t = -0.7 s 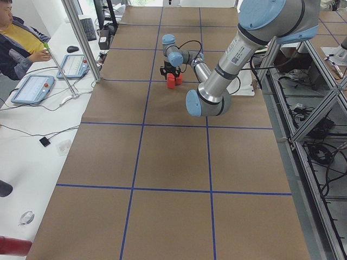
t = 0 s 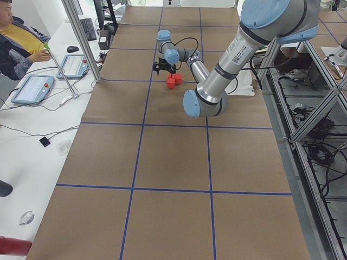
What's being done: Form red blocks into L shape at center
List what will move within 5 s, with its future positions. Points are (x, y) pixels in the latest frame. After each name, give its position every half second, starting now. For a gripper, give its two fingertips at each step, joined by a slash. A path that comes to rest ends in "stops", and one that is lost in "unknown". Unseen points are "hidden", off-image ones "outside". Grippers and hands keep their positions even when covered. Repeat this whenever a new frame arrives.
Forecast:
robot's left gripper: (159, 75)/(171, 78) (137, 88)/(151, 90) (121, 125)/(135, 120) (126, 172)/(136, 157) (135, 196)/(143, 177) (143, 199)/(150, 179) (145, 200)/(151, 181) (145, 201)/(152, 181) stops

